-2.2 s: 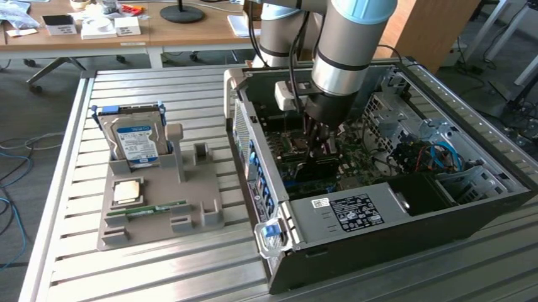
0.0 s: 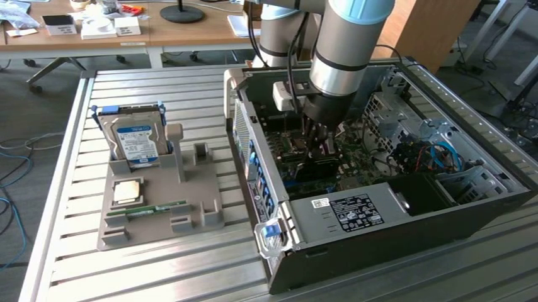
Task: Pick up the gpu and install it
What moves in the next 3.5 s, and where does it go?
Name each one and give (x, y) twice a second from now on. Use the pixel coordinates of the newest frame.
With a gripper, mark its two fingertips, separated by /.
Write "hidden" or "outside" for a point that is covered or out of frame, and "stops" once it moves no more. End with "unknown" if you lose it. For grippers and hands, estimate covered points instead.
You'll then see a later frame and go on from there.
gripper: (308, 161)/(308, 161) (308, 160)/(308, 160) (309, 157)/(309, 157) (310, 153)/(310, 154) (312, 148)/(312, 149) (313, 143)/(313, 143) (314, 138)/(314, 138) (316, 133)/(316, 133)

